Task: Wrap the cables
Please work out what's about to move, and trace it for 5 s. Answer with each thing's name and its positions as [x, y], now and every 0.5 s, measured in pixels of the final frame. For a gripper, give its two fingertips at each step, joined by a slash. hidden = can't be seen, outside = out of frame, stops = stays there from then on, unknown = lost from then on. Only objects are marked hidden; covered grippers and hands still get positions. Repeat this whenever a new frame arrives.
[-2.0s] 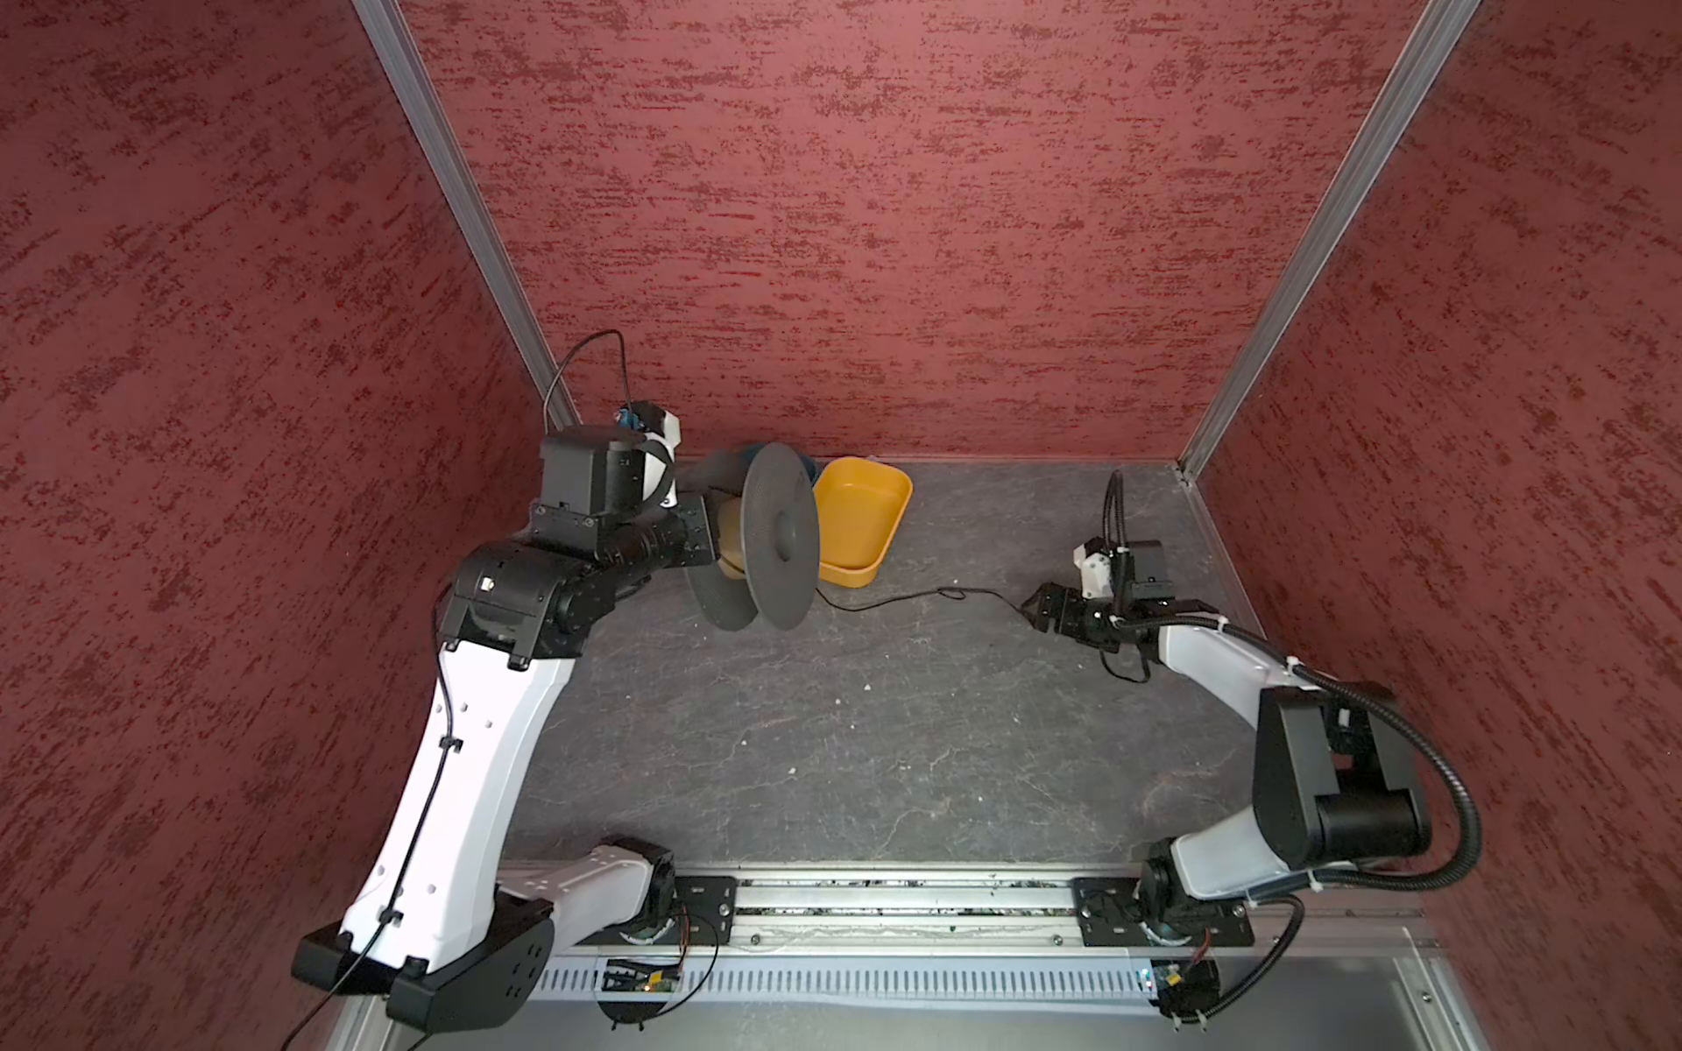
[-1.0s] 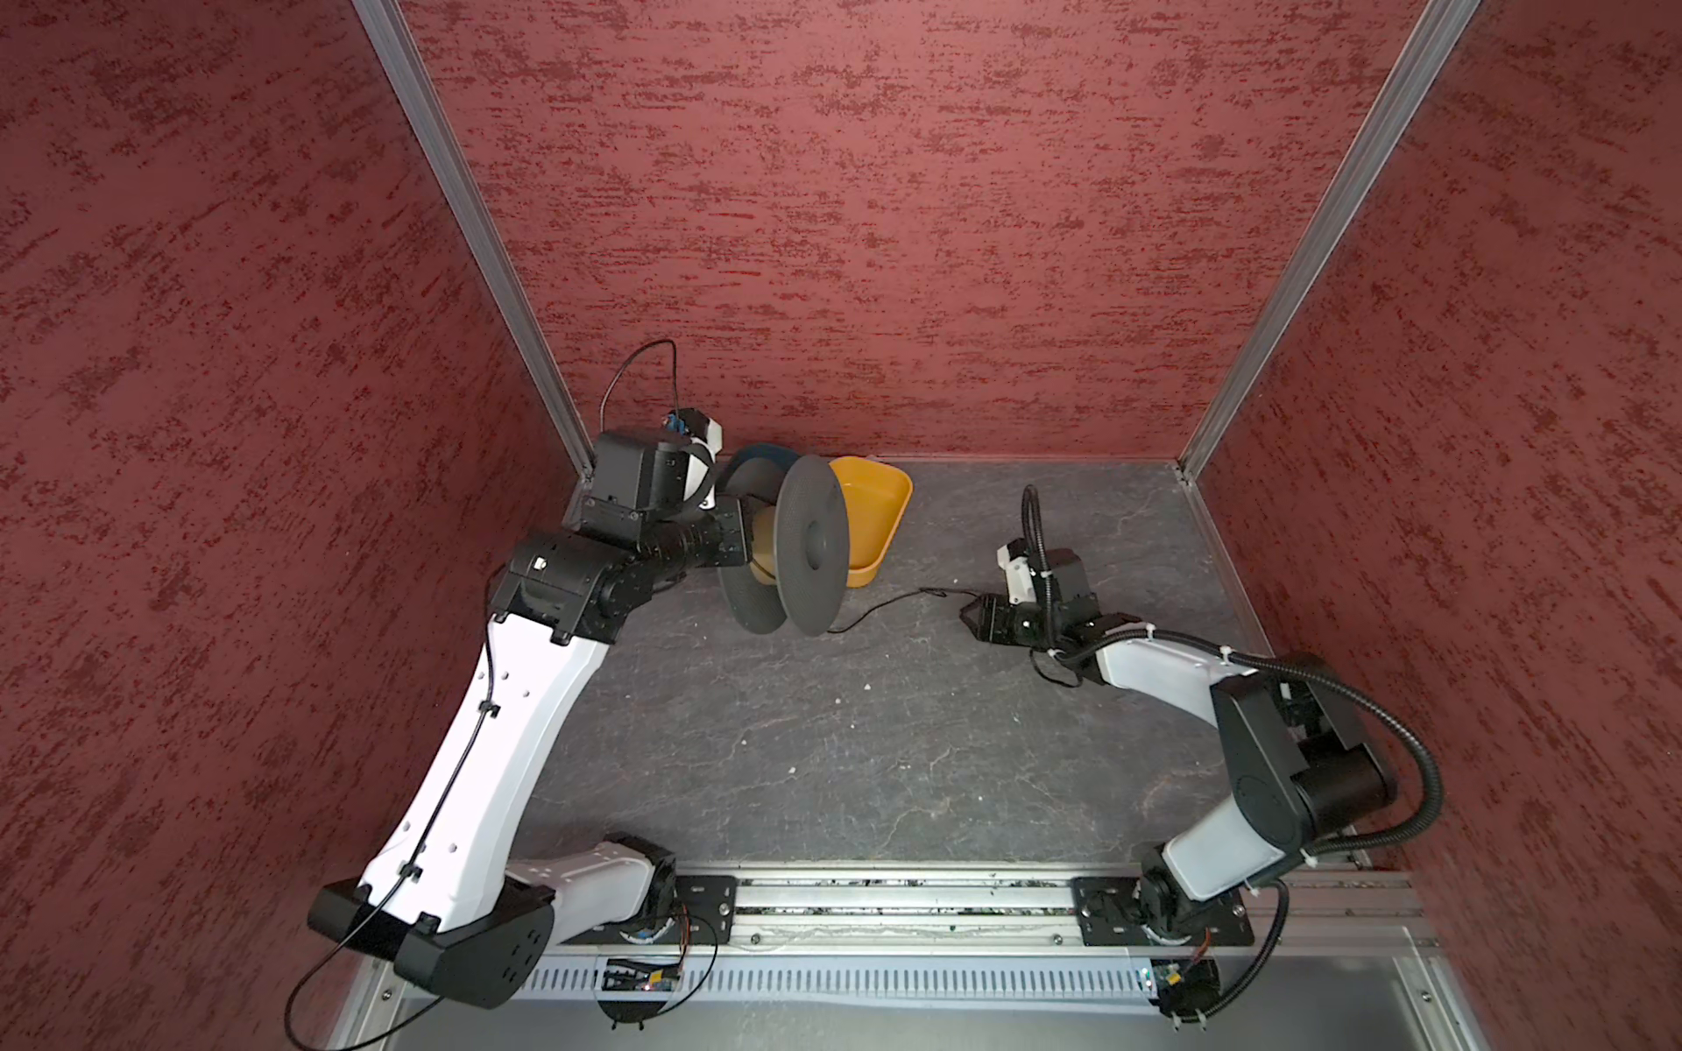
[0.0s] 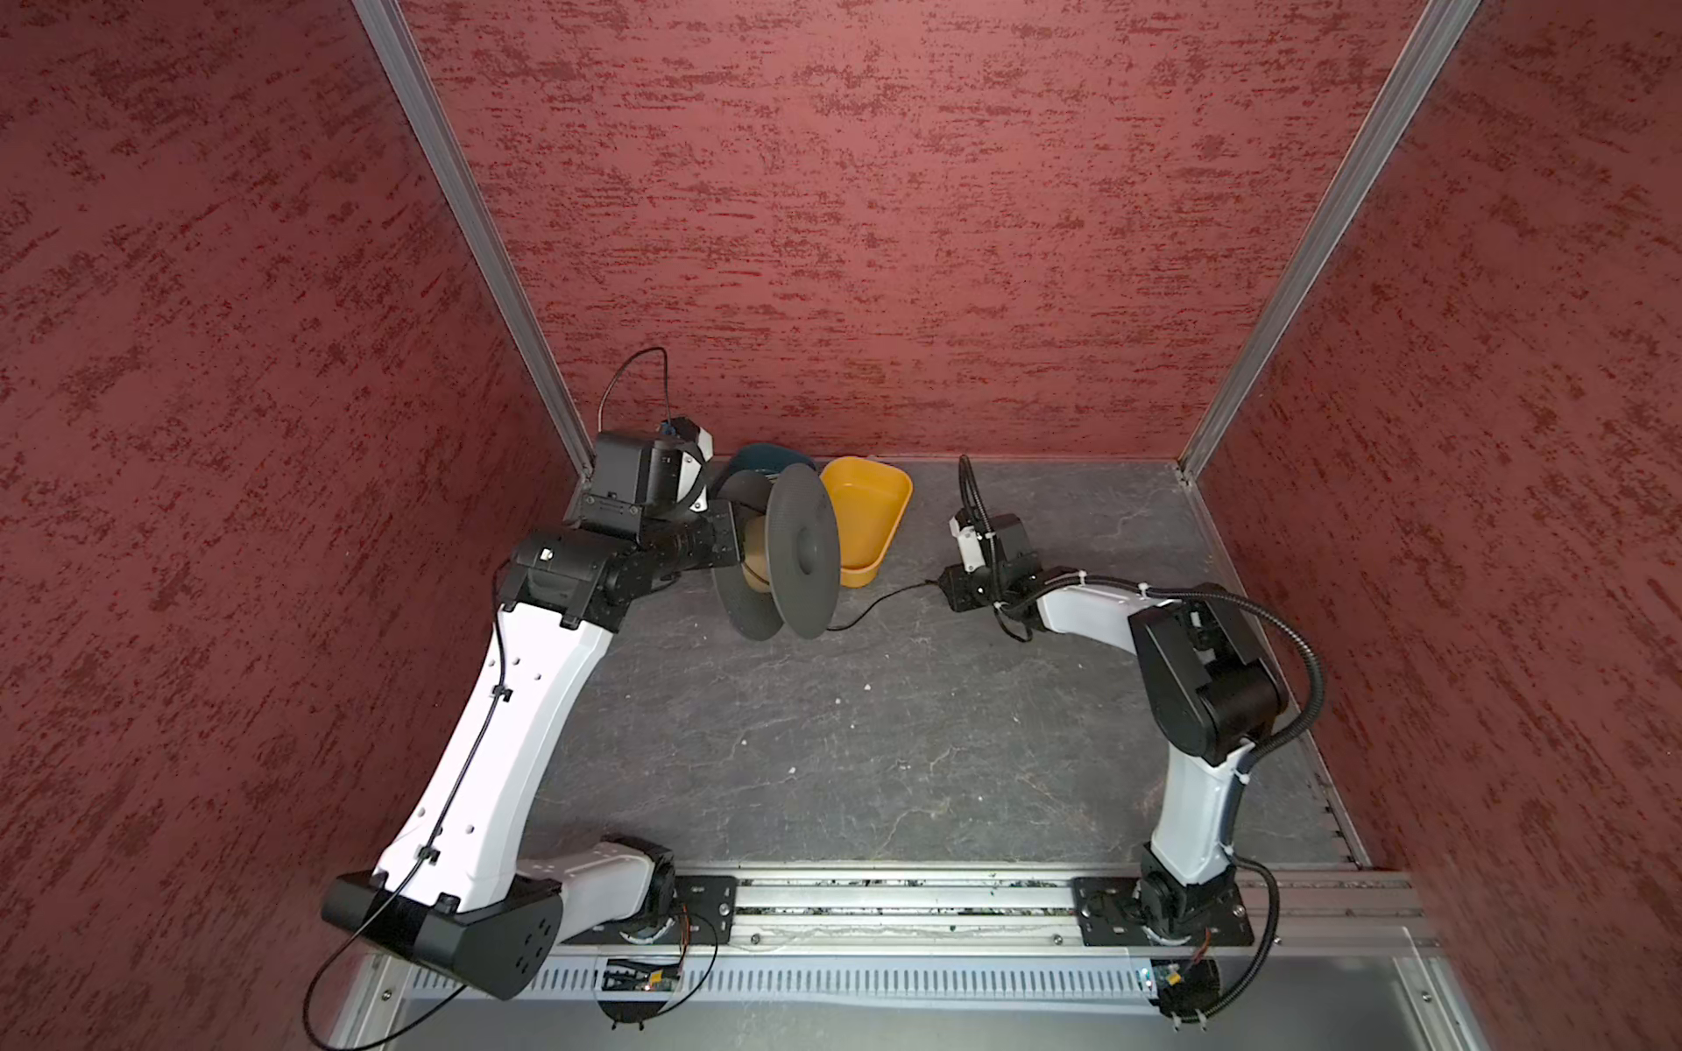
dark gray spool: [778, 552] [775, 552] [777, 552] [779, 552] [781, 552] [782, 552] [784, 552] [791, 554] [806, 588] [812, 607] [802, 624]
thin black cable: [888, 596] [891, 596] [894, 596] [897, 596] [899, 596] [897, 589] [897, 583] [899, 583] [909, 573] [918, 568] [927, 570]
robot's left gripper: [738, 524]/[740, 524] [737, 525]/[739, 524] [741, 524]/[743, 523] [741, 524]/[742, 524] [742, 525]/[744, 525] [743, 525]/[744, 525] [748, 524]/[750, 524] [756, 528]/[758, 528] [772, 571]/[773, 571] [761, 588]/[763, 588] [754, 621]/[754, 620]
robot's right gripper: [942, 582]/[963, 577] [943, 593]/[976, 584] [948, 628]/[972, 622] [955, 592]/[982, 587] [956, 579]/[971, 577] [958, 566]/[980, 564] [945, 549]/[966, 548] [940, 551]/[973, 558] [969, 530]/[981, 539] [992, 537]/[993, 538] [1016, 512]/[1018, 513]

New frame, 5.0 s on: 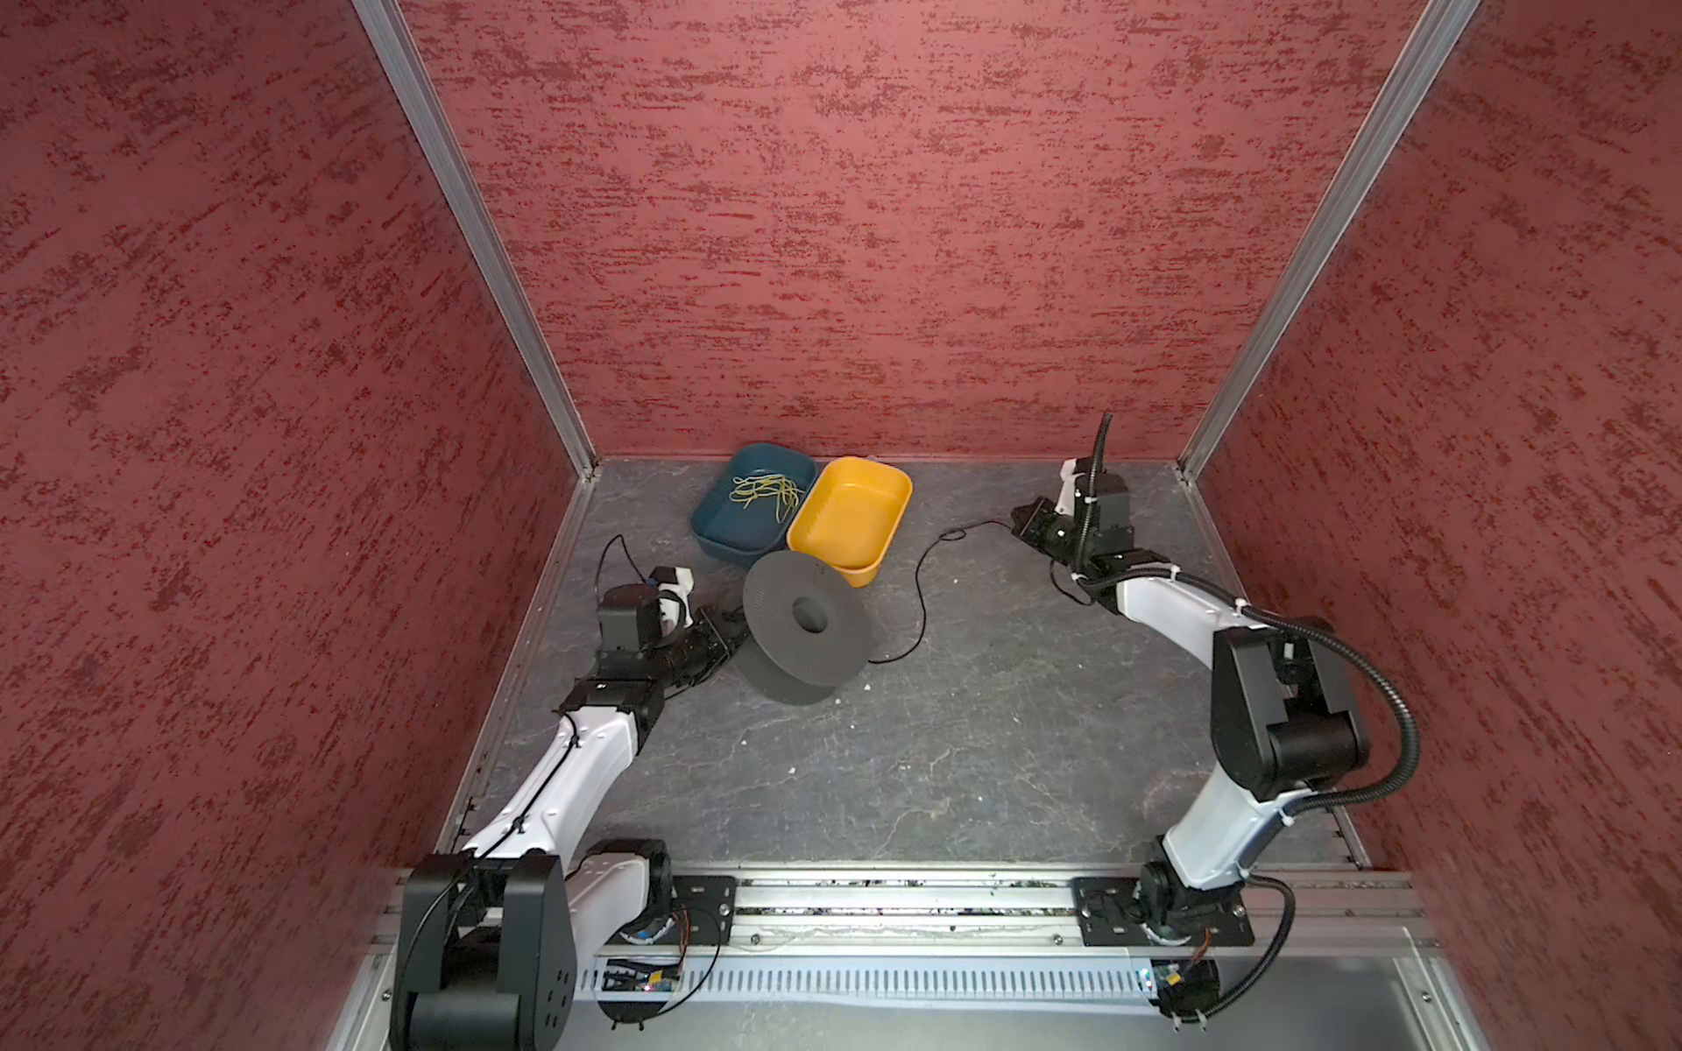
thin black cable: [928, 570] [930, 575] [932, 575] [935, 575] [942, 575] [946, 575] [946, 575] [955, 593] [959, 630] [951, 655] [949, 660]
robot's left gripper: [753, 622]/[754, 621] [751, 647]/[752, 646] [749, 662]/[754, 656] [747, 667]/[756, 657] [727, 673]/[750, 651] [734, 628]/[762, 609] [806, 598]/[832, 592] [862, 576]/[884, 579] [924, 587]/[943, 600] [975, 600]/[990, 618] [986, 601]/[995, 612]
robot's right gripper: [1016, 511]/[1019, 513] [1004, 518]/[1022, 530] [1002, 517]/[1020, 528] [1000, 519]/[1018, 530] [997, 524]/[1014, 536] [987, 505]/[1013, 522] [981, 495]/[997, 515] [995, 517]/[996, 519] [1006, 545]/[1008, 546] [1003, 565]/[1004, 566] [998, 573]/[1000, 574]

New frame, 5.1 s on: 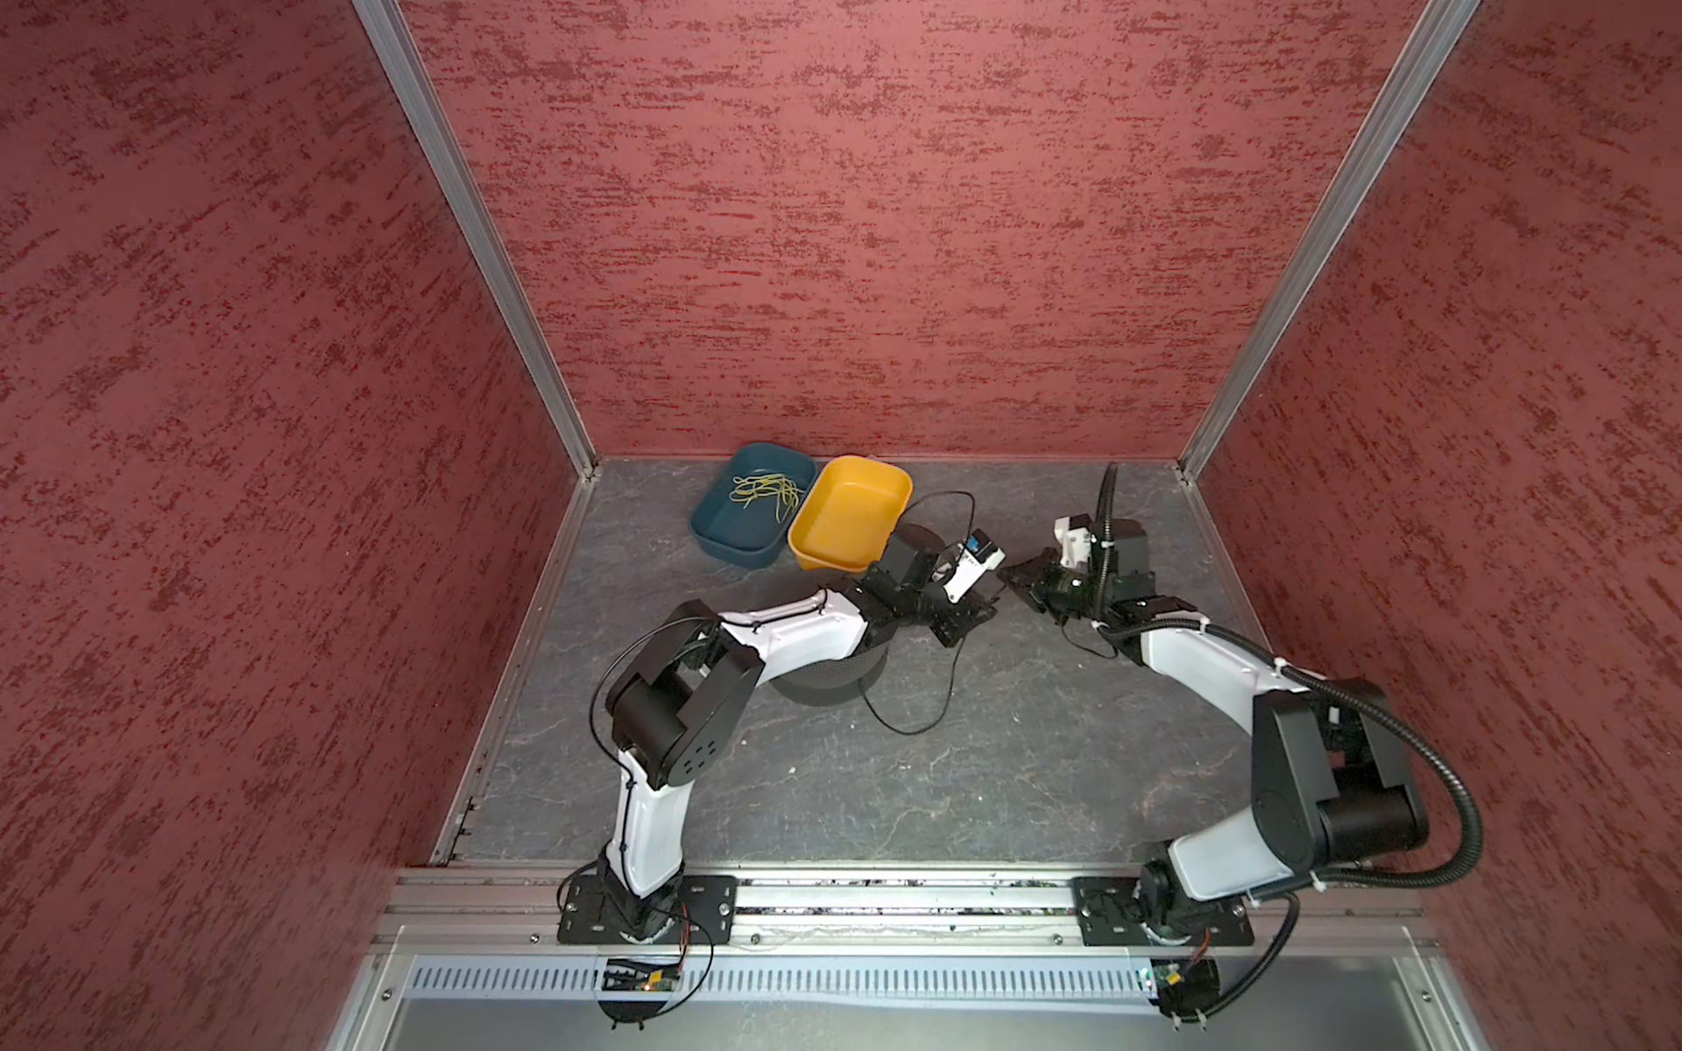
thin black cable: [949, 660] [949, 657] [951, 612] [949, 625] [945, 629] [943, 631] [941, 633] [946, 628] stops
robot's left gripper: [986, 603]/[995, 614] [985, 618]/[986, 619] [963, 584]/[964, 584] [965, 598]/[966, 599] [963, 603]/[963, 604] [959, 605]/[960, 605] [958, 609]/[959, 609] [941, 600]/[952, 611] [958, 596]/[961, 599] stops
robot's right gripper: [998, 573]/[999, 574] [988, 565]/[1003, 580] [985, 604]/[1004, 605] [970, 582]/[986, 578] [961, 582]/[974, 579] [956, 589]/[971, 585] [956, 598]/[969, 595] [960, 597]/[962, 596] stops

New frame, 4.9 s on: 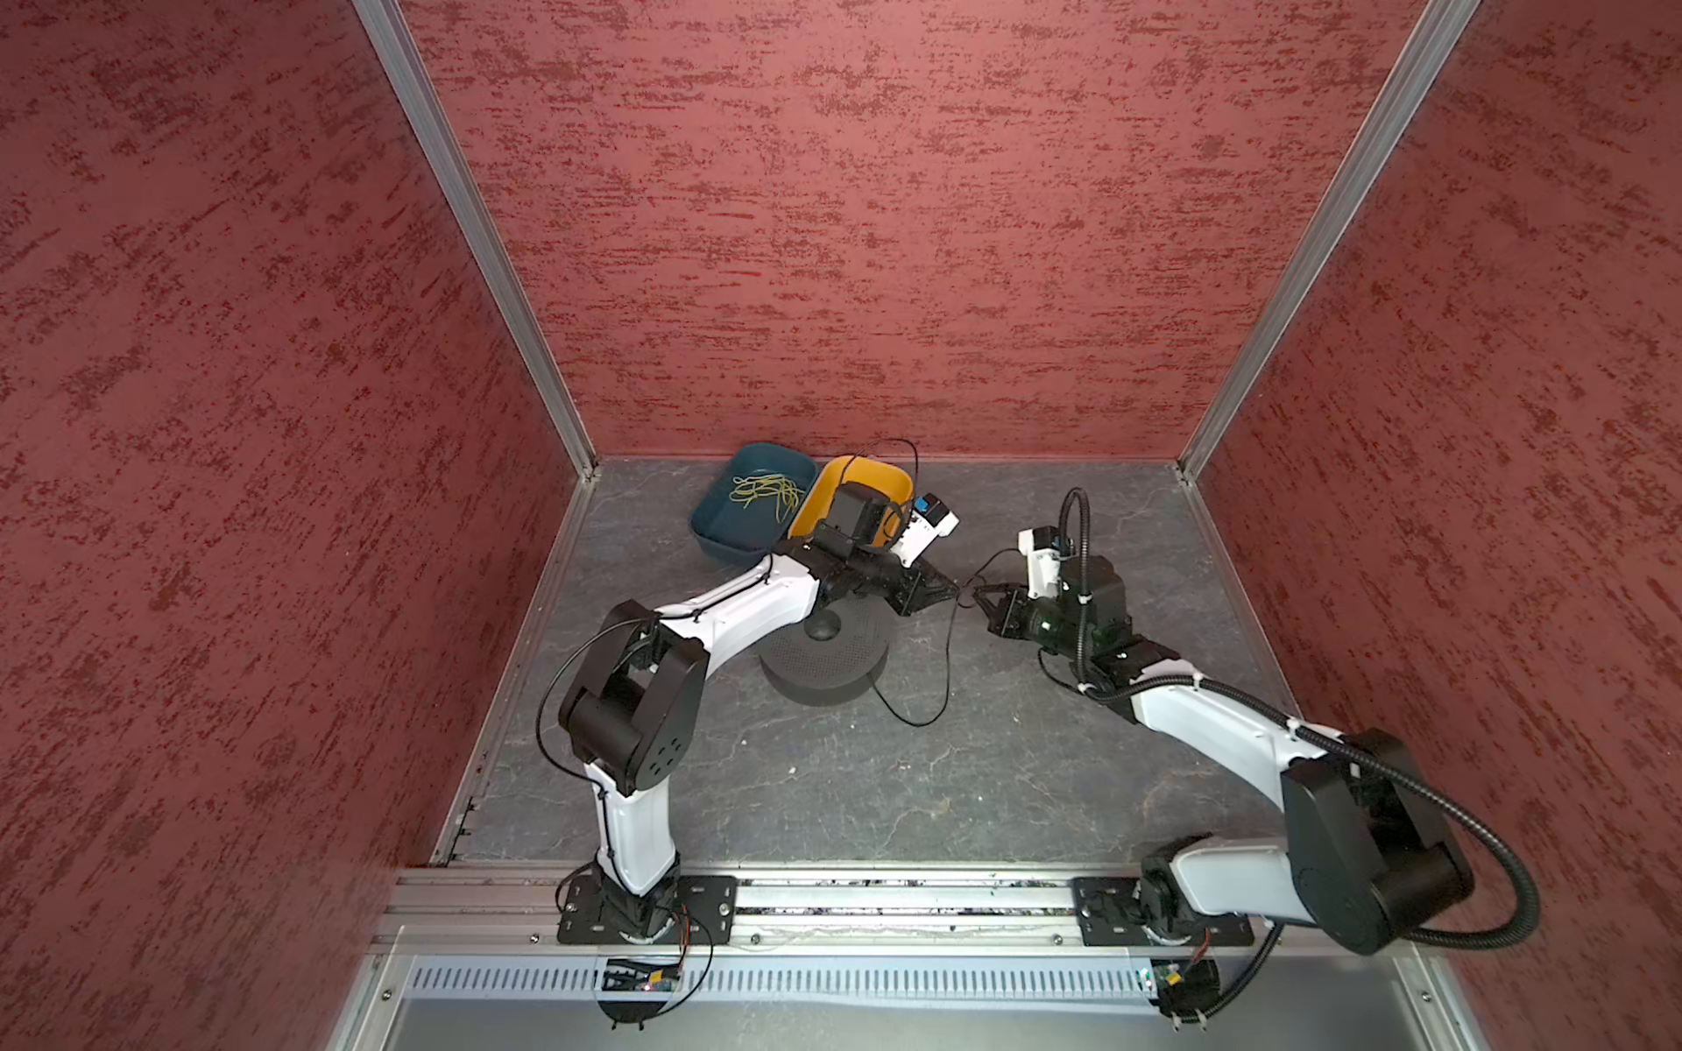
robot's left gripper: [954, 589]/[958, 593] [954, 596]/[958, 600] [955, 591]/[958, 594] [957, 593]/[957, 593] [955, 588]/[955, 588] [939, 590]/[939, 590] [912, 564]/[912, 564] [935, 558]/[949, 567] [954, 590]/[962, 597] stops

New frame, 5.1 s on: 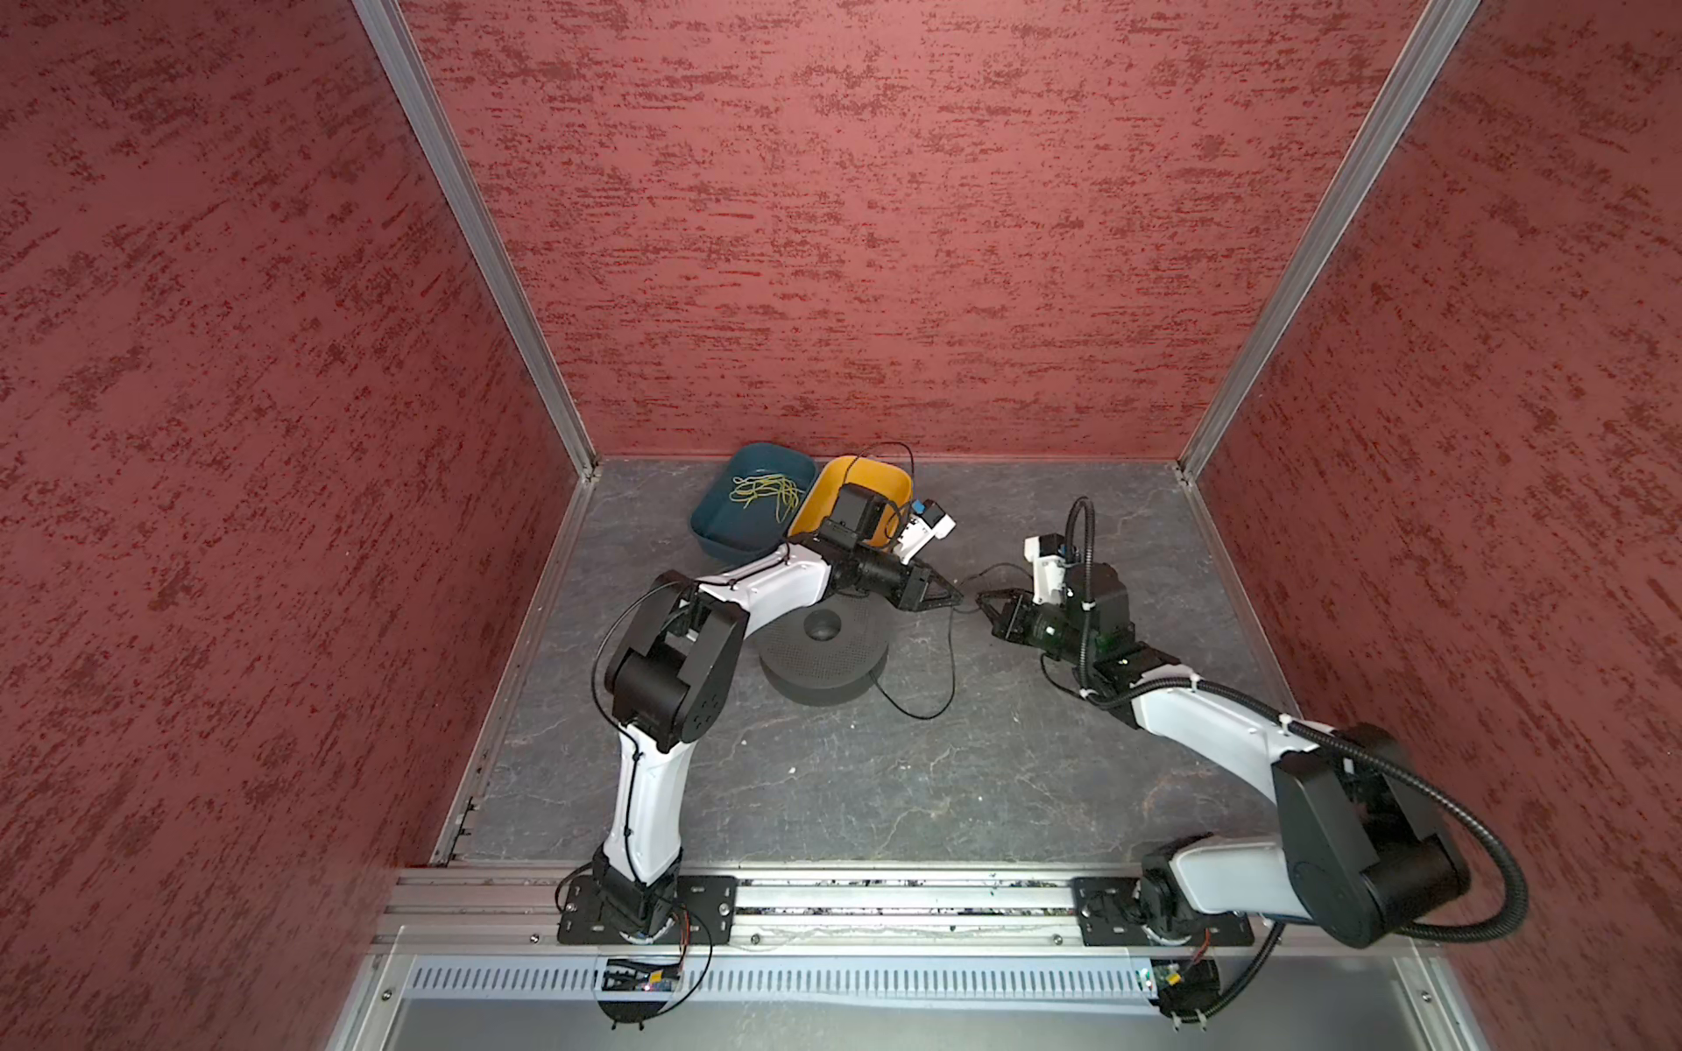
robot's left gripper: [956, 596]/[961, 600] [957, 598]/[957, 598] [947, 598]/[947, 598] [934, 593]/[934, 593] [923, 586]/[923, 586] [920, 592]/[920, 592] [939, 594]/[939, 594] stops
robot's right gripper: [976, 597]/[978, 597] [976, 596]/[978, 597] [973, 600]/[975, 600] [966, 594]/[968, 595] [966, 585]/[967, 585] [968, 580]/[969, 581] [1010, 584]/[1015, 590] [1017, 590]/[1030, 598] [1028, 590]/[1051, 598] [1030, 596]/[1045, 601] [1037, 600]/[1039, 601]

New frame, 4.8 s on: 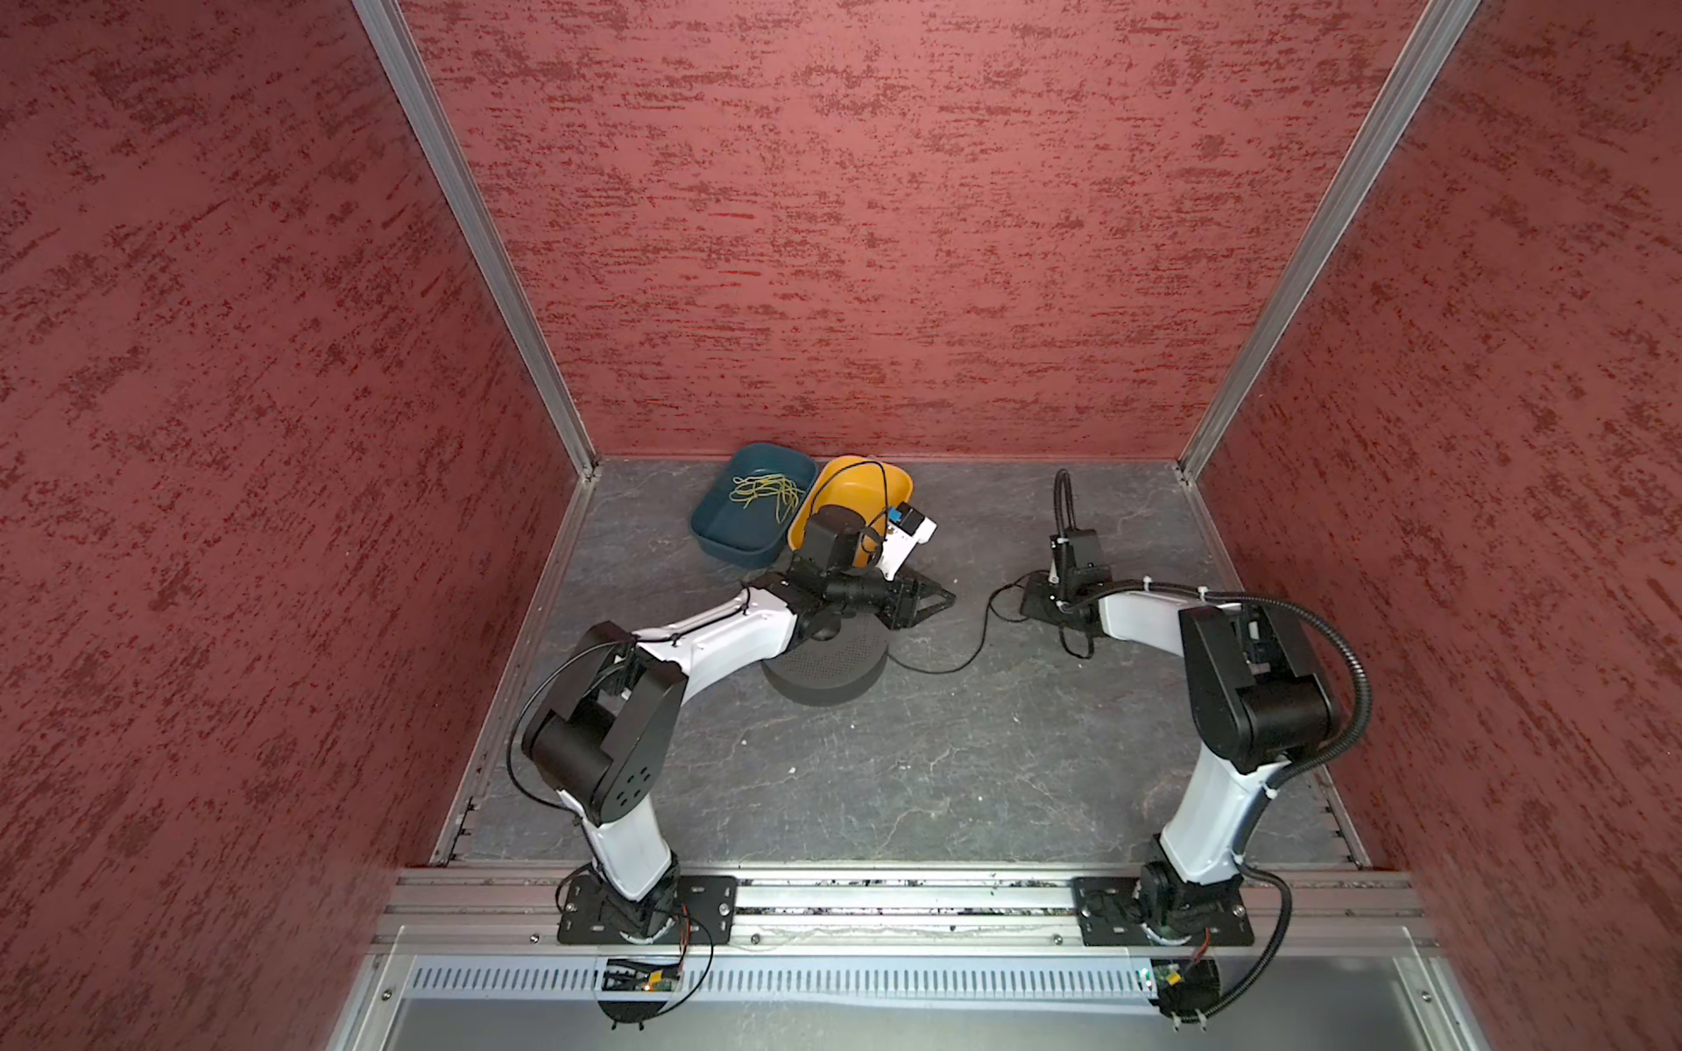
robot's right gripper: [1038, 600]/[1039, 601] [1035, 594]/[1036, 594] [1015, 583]/[1017, 582] stops

